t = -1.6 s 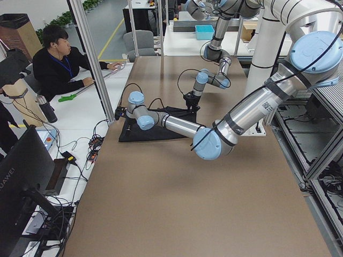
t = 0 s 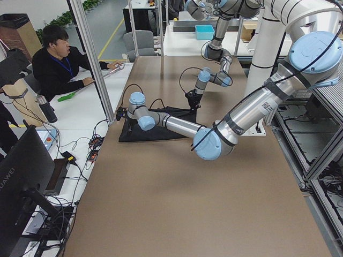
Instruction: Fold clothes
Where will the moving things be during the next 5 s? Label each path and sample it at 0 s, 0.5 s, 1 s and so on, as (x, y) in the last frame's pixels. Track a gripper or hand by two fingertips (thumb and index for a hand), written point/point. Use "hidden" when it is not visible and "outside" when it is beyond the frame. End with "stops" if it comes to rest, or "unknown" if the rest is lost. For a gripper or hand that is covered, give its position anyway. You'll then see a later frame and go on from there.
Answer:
black garment: (159, 125) (161, 124) (163, 123) (164, 123) (164, 122) (164, 122) (165, 121) stops
right gripper: (191, 111)/(194, 112) (193, 108)/(196, 109) (195, 106)/(198, 107) (193, 105)/(196, 106) (190, 105)/(193, 106) (187, 106)/(189, 106) (183, 104)/(186, 104) (180, 100)/(183, 101) (175, 100)/(178, 100) (170, 101)/(173, 100) (167, 100)/(169, 99)
hand on the right: (116, 67)/(122, 64) (116, 68)/(122, 64) (116, 68)/(122, 65) (116, 69)/(122, 65) (116, 69)/(122, 65) (116, 69)/(122, 65) (115, 68)/(121, 64) (114, 68)/(118, 64) (101, 69)/(103, 68) (89, 70)/(88, 71) (79, 71)/(76, 74)

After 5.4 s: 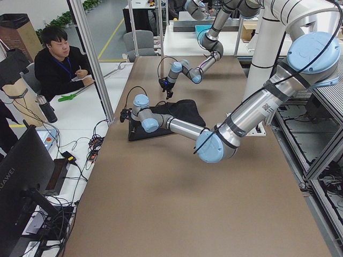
black garment: (167, 120) (167, 120) (167, 120) (167, 120) (167, 119) (169, 116) stops
right gripper: (166, 100)/(169, 99) (170, 105)/(172, 104) (171, 105)/(173, 105) (171, 104)/(173, 104) (171, 103)/(174, 103) (173, 101)/(176, 101) (170, 100)/(172, 100) (162, 100)/(164, 99) (158, 101)/(160, 100) (157, 100)/(159, 100) (157, 98)/(159, 97)

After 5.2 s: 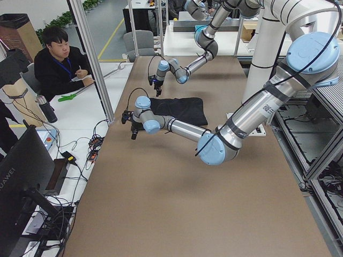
black garment: (169, 114) (169, 114) (169, 114) (169, 114) (169, 114) (169, 115) (169, 117) (169, 119) (170, 120) stops
left gripper: (133, 140)/(134, 138) (147, 138)/(148, 136) (161, 137)/(162, 135) (174, 136)/(175, 133) (176, 133)/(177, 131) (176, 133)/(177, 131) (176, 134)/(177, 133) (180, 136)/(181, 134) (190, 137)/(191, 135) (201, 139)/(201, 136) (208, 139)/(207, 136)
right gripper: (156, 97)/(159, 96) (160, 96)/(162, 94) (163, 94)/(165, 93) (166, 93)/(167, 92) (166, 93)/(168, 92) (166, 93)/(168, 92) (166, 93)/(168, 92) (167, 93)/(169, 92) (169, 95)/(171, 94) (172, 97)/(173, 96) (173, 98)/(175, 97)

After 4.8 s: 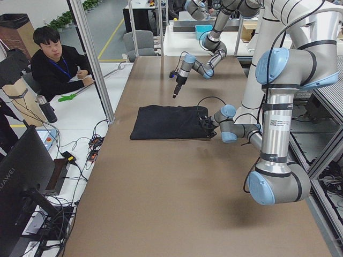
left gripper: (207, 139)/(206, 136) (209, 140)/(208, 137) (210, 140)/(209, 137) (205, 138)/(205, 136) (204, 136)/(204, 135) (204, 136)/(204, 135) (204, 136)/(204, 135) (204, 136)/(204, 135) (204, 136)/(204, 135) (204, 135)/(204, 134) (205, 129)/(205, 128)
right gripper: (173, 98)/(175, 97) (173, 98)/(175, 97) (174, 97)/(175, 97) (174, 97)/(175, 97) (175, 100)/(177, 99) (179, 103)/(181, 103) (183, 106)/(185, 106) (187, 109)/(189, 109) (190, 109)/(191, 109) (191, 109)/(193, 108) (195, 105)/(197, 105)
hand on the right: (80, 72)/(77, 74) (80, 72)/(77, 74) (80, 72)/(77, 74) (79, 71)/(76, 74) (79, 71)/(76, 74) (79, 71)/(76, 74) (79, 71)/(76, 74) (79, 71)/(76, 74) (73, 65)/(70, 64) (66, 58)/(63, 53) (62, 54)/(59, 47)

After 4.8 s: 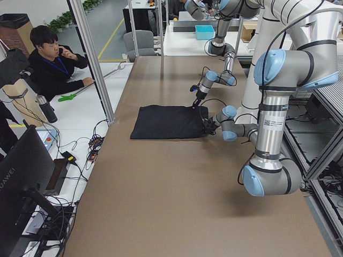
black garment: (171, 123) (176, 120) (181, 117) (179, 117) (174, 118) (170, 118) stops
left gripper: (204, 135)/(204, 134) (206, 123)/(206, 121) (209, 110)/(208, 109) (195, 112)/(194, 111) (178, 116)/(177, 115) (161, 120)/(160, 119) (157, 125)/(156, 123) (156, 128)/(154, 125) (156, 128)/(154, 125) (156, 128)/(155, 126) (160, 128)/(158, 126)
right gripper: (192, 108)/(194, 108) (199, 101)/(201, 101) (206, 95)/(207, 95) (197, 96)/(199, 96) (186, 98)/(187, 98) (174, 101)/(176, 101) (167, 96)/(168, 95) (169, 96)/(171, 95) (178, 100)/(180, 100) (178, 105)/(180, 104) (169, 105)/(171, 104)
hand on the left: (92, 79)/(95, 81) (92, 79)/(95, 81) (92, 79)/(95, 81) (92, 79)/(95, 81) (92, 79)/(95, 81) (92, 79)/(95, 81) (92, 79)/(95, 81) (80, 79)/(82, 82) (61, 80)/(61, 84) (58, 94)/(59, 97) (59, 95)/(60, 99)
hand on the right: (62, 54)/(59, 47) (62, 54)/(58, 47) (61, 54)/(57, 47) (63, 61)/(60, 57) (66, 70)/(63, 69) (69, 78)/(66, 81) (70, 78)/(67, 81) (70, 79)/(68, 82) (71, 80)/(72, 83) (81, 83)/(84, 85) (83, 80)/(87, 83)

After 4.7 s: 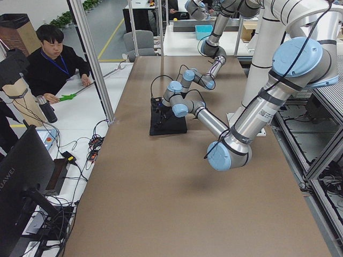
green-handled reacher tool: (91, 84) (89, 78) (87, 73) (83, 67) (79, 59) (74, 51) (72, 50) (73, 55) (72, 57) stops
left gripper: (156, 128)/(155, 126) (161, 128)/(160, 125) (166, 128)/(165, 125) (166, 128)/(165, 125) (158, 129)/(156, 127) (149, 131)/(148, 128) (143, 137)/(141, 134) (138, 147)/(137, 145) (131, 195)/(130, 192) (137, 233)/(136, 231) (151, 252)/(150, 252)
right gripper: (178, 106)/(180, 105) (165, 104)/(167, 103) (152, 102)/(154, 101) (145, 101)/(146, 100) (146, 100)/(147, 100) (147, 100)/(148, 100) (150, 99)/(152, 99) (155, 98)/(157, 97) (162, 78)/(164, 77) (169, 56)/(171, 55) (176, 39)/(178, 39)
hand on the left: (57, 98)/(58, 101) (60, 94)/(61, 98) (63, 90)/(64, 95) (65, 83)/(66, 88) (67, 71)/(68, 75) (69, 58)/(71, 62) (73, 53)/(75, 56) (79, 55)/(81, 59) (83, 59)/(86, 61) stops
hand on the right: (84, 84)/(87, 86) (83, 79)/(86, 82) (82, 74)/(85, 78) (80, 68)/(82, 71) (75, 61)/(75, 61) (70, 54)/(69, 51) (68, 51)/(68, 50) (68, 53)/(72, 56) (68, 55)/(75, 61) stops

